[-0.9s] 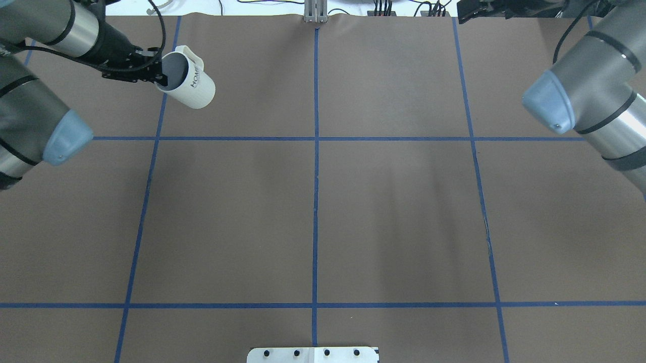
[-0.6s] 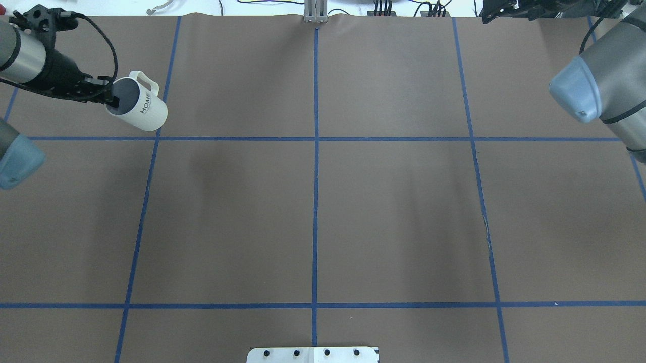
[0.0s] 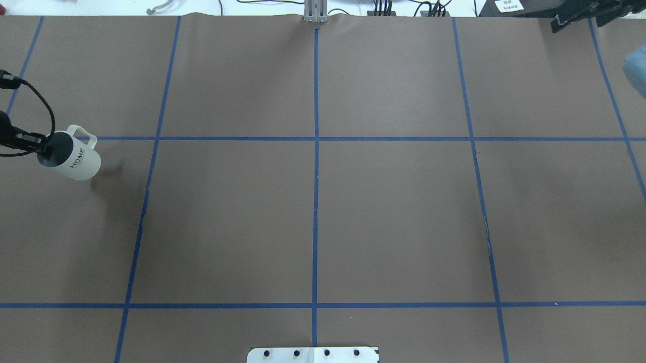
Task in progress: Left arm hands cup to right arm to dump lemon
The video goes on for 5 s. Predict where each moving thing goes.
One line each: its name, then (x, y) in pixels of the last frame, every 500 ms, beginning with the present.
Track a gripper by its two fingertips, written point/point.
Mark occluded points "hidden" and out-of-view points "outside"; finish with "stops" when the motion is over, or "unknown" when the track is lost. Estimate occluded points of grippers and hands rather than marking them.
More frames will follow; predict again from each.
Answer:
white HOME mug: (71, 155) (55, 171) (55, 174) stops
robot's left gripper: (54, 151)/(55, 151) (37, 168)/(38, 168) (17, 164)/(41, 171) outside outside outside outside outside stops
robot's right gripper: (554, 28)/(595, 22) (627, 42)/outside outside outside outside outside outside outside stops

